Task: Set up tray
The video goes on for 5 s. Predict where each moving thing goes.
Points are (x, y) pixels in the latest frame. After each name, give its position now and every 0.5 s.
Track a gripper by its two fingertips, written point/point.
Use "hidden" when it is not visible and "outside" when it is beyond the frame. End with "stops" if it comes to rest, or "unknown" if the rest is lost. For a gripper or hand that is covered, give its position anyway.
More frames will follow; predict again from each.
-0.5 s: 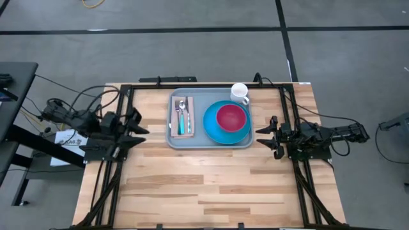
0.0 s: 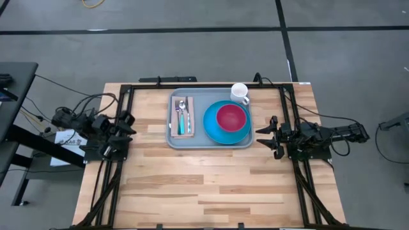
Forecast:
robot's left gripper: (135, 132)/(132, 138) (140, 137)/(137, 143) (151, 141)/(149, 146) (157, 136)/(157, 141) (159, 132)/(159, 137) stops

